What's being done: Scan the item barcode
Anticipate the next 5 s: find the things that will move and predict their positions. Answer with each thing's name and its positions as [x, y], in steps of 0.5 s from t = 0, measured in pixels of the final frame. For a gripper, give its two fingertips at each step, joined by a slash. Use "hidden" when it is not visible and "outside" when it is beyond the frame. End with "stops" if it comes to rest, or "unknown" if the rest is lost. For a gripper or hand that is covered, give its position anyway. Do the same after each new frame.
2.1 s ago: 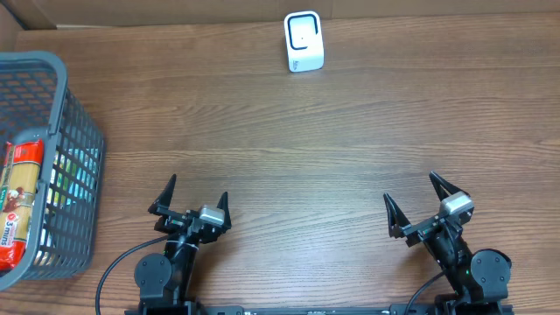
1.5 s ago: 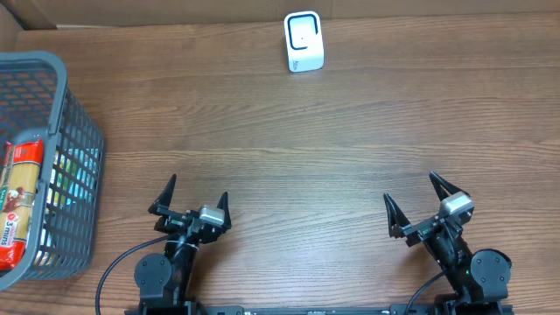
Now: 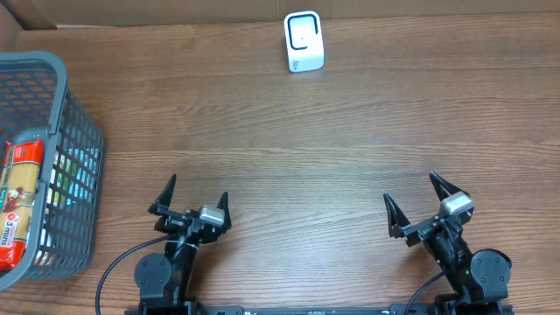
robot's left gripper: [176, 179]/[221, 194] [176, 179]/[221, 194] [176, 179]/[221, 194] [176, 179]/[221, 194] [176, 178]/[221, 194] [169, 174]/[219, 190] [160, 122]/[214, 150] [151, 88]/[209, 122] [130, 73]/[193, 96] outside outside

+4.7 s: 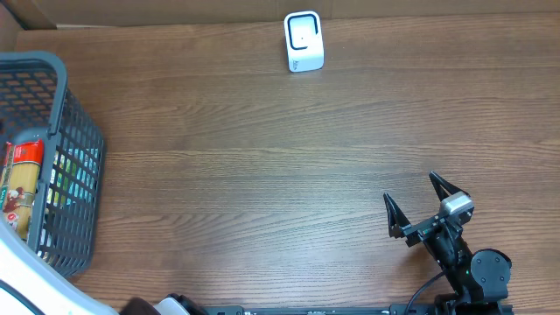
green snack packet: [61, 179] [61, 179] [61, 179] [61, 179] [56, 176] [41, 153] [48, 136] [57, 137] [63, 138] stops
robot's left gripper: outside outside/[2, 148] [7, 189]/[48, 164] [48, 178]/[76, 166] [54, 172]/[54, 172] [1, 132]/[1, 132] outside outside outside/[6, 131] [19, 138]/[38, 110] [14, 132]/[37, 105]

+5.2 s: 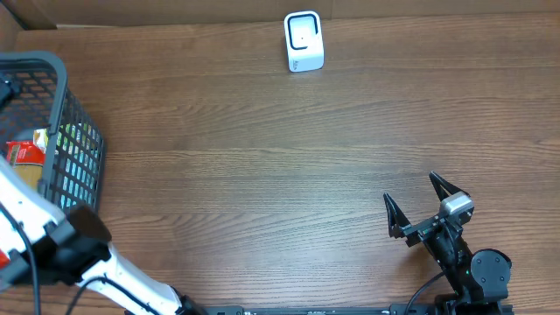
green snack packet: [63, 138] [63, 138] [63, 138] [63, 138] [63, 138] [63, 139] [66, 144] [66, 149] [44, 142] [79, 130] [172, 136]
teal packet: [77, 177] [77, 177] [77, 177] [77, 177] [77, 177] [77, 177] [77, 178] [74, 189] [73, 193] [73, 193] hidden
robot's left gripper: outside/[8, 90] outside outside/[32, 129] outside [9, 151]/[33, 112] [40, 151]/[66, 118] [52, 159]/[71, 130] [60, 147]/[61, 145] outside [16, 92]/[18, 89] [197, 120]/[200, 120]

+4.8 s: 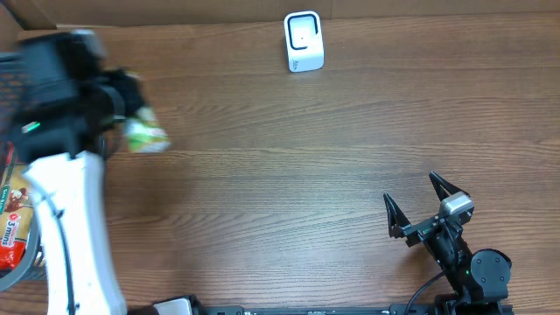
green snack packet: [143, 125] [205, 149] [231, 156] stops
robot's left gripper: [133, 93]/[136, 91] [224, 133]/[227, 133] [217, 147]/[245, 146] [163, 66]/[205, 58] outside/[26, 105] [5, 182]/[33, 142] [8, 196]/[39, 158] [25, 200]/[64, 170] [54, 204]/[89, 177] [70, 192]/[79, 185] [69, 183]/[69, 183]

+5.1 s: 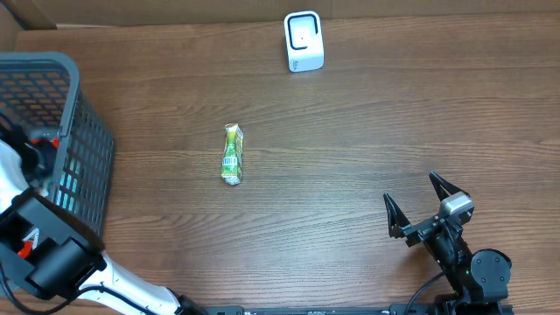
teal packet: [63, 185] [70, 153] [72, 144] [72, 144] [75, 144] [82, 148] [86, 152] [85, 156] [49, 125] [71, 81] [186, 90]
robot's left gripper: [53, 171]/[54, 171] [9, 116]/[9, 116] outside [10, 149]/[33, 116] [46, 163]/[62, 128] [64, 149]/[78, 122] [71, 163]/[89, 133] [77, 151]/[77, 151] [35, 114]/[35, 114] [25, 59]/[25, 59] [230, 92]/[230, 92]

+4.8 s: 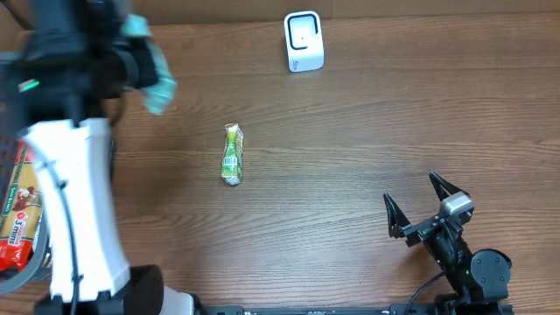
teal packet: [150, 66] [227, 116] [293, 160] [286, 164] stops
robot's left gripper: [151, 63]/[151, 63] [277, 130]/[277, 130] [299, 151]/[299, 151] [285, 155]/[290, 156] [274, 135]/[297, 141] [127, 66]/[161, 57] outside [6, 172]/[27, 151] [12, 181]/[52, 159] [3, 181]/[51, 168] [19, 182]/[41, 177]

